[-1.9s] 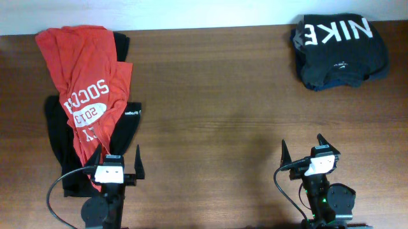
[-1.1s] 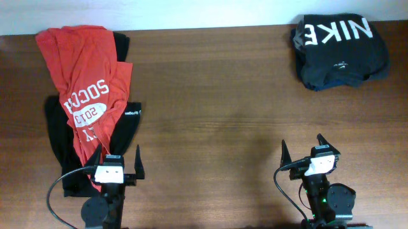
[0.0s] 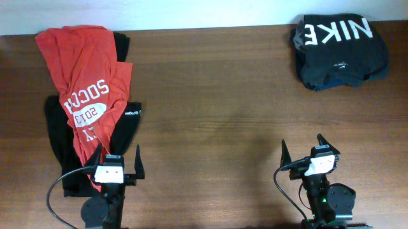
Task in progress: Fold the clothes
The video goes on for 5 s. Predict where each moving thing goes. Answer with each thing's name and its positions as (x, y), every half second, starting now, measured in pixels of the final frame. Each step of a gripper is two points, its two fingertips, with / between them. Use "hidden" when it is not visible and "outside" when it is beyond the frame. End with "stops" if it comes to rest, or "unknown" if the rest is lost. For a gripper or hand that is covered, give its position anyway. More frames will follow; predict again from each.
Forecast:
red soccer T-shirt: (88, 89) (88, 89) (88, 89) (88, 89) (88, 89) (88, 90) (87, 91) (90, 89) (120, 69) (162, 57) (178, 56)
robot's left gripper: (101, 145)/(136, 146) (98, 141)/(135, 143) (100, 113)/(136, 117) (120, 103)/(150, 106) (99, 122)/(127, 115) (91, 120)/(114, 116) (104, 126)/(108, 125) (102, 88)/(102, 88) (140, 9)/(141, 9) outside outside
robot's right gripper: (284, 141)/(318, 135) (278, 141)/(311, 130) (271, 128)/(301, 113) (260, 103)/(283, 92) (239, 109)/(256, 99) (219, 122)/(237, 108) (219, 122)/(238, 107) (222, 120)/(237, 108) (225, 102)/(243, 90) (216, 90)/(235, 70) (208, 86)/(214, 80)

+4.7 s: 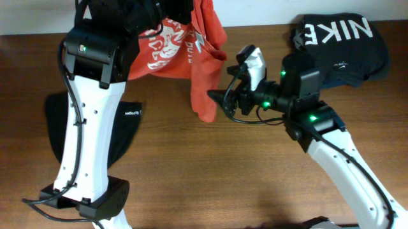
red soccer T-shirt: (178, 53) (177, 59) (176, 65) (181, 72) (186, 73) (189, 75) (189, 77) (212, 79) (219, 94) (213, 84) (218, 42)
robot's left gripper: outside outside outside outside outside outside outside outside (139, 21)/(140, 22) outside outside
robot's right gripper: (209, 92)/(227, 70) (213, 83)/(213, 83) (245, 70)/(251, 64) (182, 91)/(193, 76) (185, 77)/(202, 65) (193, 70)/(212, 59) (195, 73)/(195, 73) (246, 68)/(246, 68) (294, 100)/(295, 100) (263, 54)/(264, 54) outside

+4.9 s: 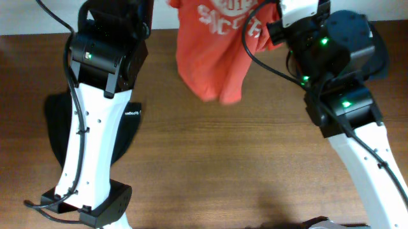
red soccer T-shirt: (221, 33) (208, 72) (194, 93) (189, 101) (189, 101) (189, 101) (189, 101) (189, 101) (189, 102) (190, 98) (194, 94)
robot's left gripper: outside (144, 41)/(146, 42) (147, 64)/(157, 68) (193, 78)/(201, 84) (219, 121)/(226, 128) (212, 128)/(222, 136) (208, 123)/(220, 129) (211, 136)/(212, 136) (206, 131)/(206, 131) (191, 92)/(191, 92) (183, 82)/(183, 82)
robot's right gripper: outside (272, 78)/(278, 75) (254, 85)/(263, 81) (252, 70)/(263, 67) (252, 66)/(263, 64) (261, 52)/(276, 52) (262, 50)/(278, 50) (263, 50)/(278, 50) (263, 50)/(278, 51) (251, 65)/(265, 69) (237, 74)/(249, 77)

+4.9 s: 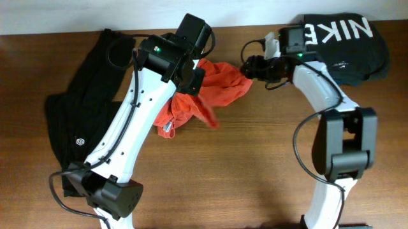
red soccer T-shirt: (194, 94) (194, 95) (190, 88) (229, 55) (241, 66) (223, 94) (194, 134) (207, 126) (220, 118) (223, 116) (224, 116)
robot's left gripper: (183, 82)/(183, 82) (179, 81)/(179, 81) (156, 53)/(156, 53) (119, 10)/(119, 10) (87, 1)/(87, 1) (68, 12)/(68, 12) outside (102, 40)/(102, 40) (123, 32)/(123, 32) (116, 23)/(120, 23) (91, 22)/(126, 25)
robot's right gripper: (240, 71)/(254, 73) (238, 76)/(250, 79) (258, 68)/(258, 68) (329, 17)/(329, 17) (372, 30)/(372, 30) (374, 48)/(374, 48) (402, 126)/(403, 126) (350, 62)/(351, 62) (286, 45)/(287, 45) (274, 28)/(278, 28) (281, 27)/(311, 26)

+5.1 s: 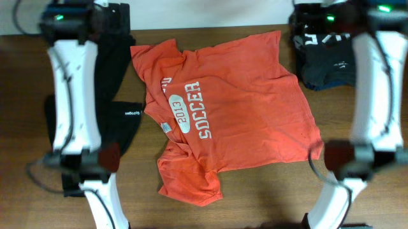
red soccer T-shirt: (224, 116) (224, 116) (224, 116) (224, 116) (224, 116) (224, 116) (220, 115) (215, 115) (211, 114) stops
robot's left gripper: (85, 16)/(123, 18) (103, 50)/(143, 54) (147, 105)/(176, 109) (163, 139)/(177, 137) (167, 135)/(178, 133) (172, 139)/(172, 139) (124, 140)/(131, 138) (95, 120)/(127, 113) (106, 118)/(142, 111) (136, 178)/(168, 168) (159, 199)/(187, 196)
robot's right gripper: (291, 22)/(324, 21) (309, 52)/(348, 56) (302, 105)/(339, 110) (300, 102)/(336, 107) (300, 102)/(336, 107) (300, 101)/(336, 106) (300, 99)/(336, 104) (304, 110)/(341, 117) (313, 140)/(351, 157) (301, 142)/(334, 159) (299, 141)/(332, 157)

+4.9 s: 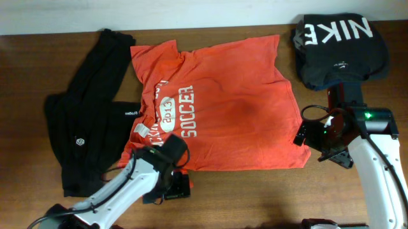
red soccer T-shirt: (211, 114) (211, 114) (212, 113) (215, 109) (215, 109) (215, 109) (219, 110) (223, 106) (222, 100) (221, 98) (220, 96)
robot's left gripper: (156, 199)/(184, 195) (169, 194)/(179, 193) (169, 184)/(169, 184) (164, 165)/(164, 165) (166, 162)/(166, 162) (166, 162)/(166, 162) (150, 162)/(150, 162) (142, 153)/(142, 153) (156, 115)/(156, 115) (153, 103)/(153, 103) (145, 99)/(145, 99)
robot's right gripper: (299, 141)/(332, 157) (299, 141)/(332, 157) (299, 142)/(332, 158) (293, 153)/(322, 168) (287, 159)/(307, 172) (289, 158)/(304, 167) (308, 170)/(309, 170) (321, 165)/(322, 165) (318, 134)/(319, 135) (304, 121)/(304, 121) (304, 113)/(304, 113)

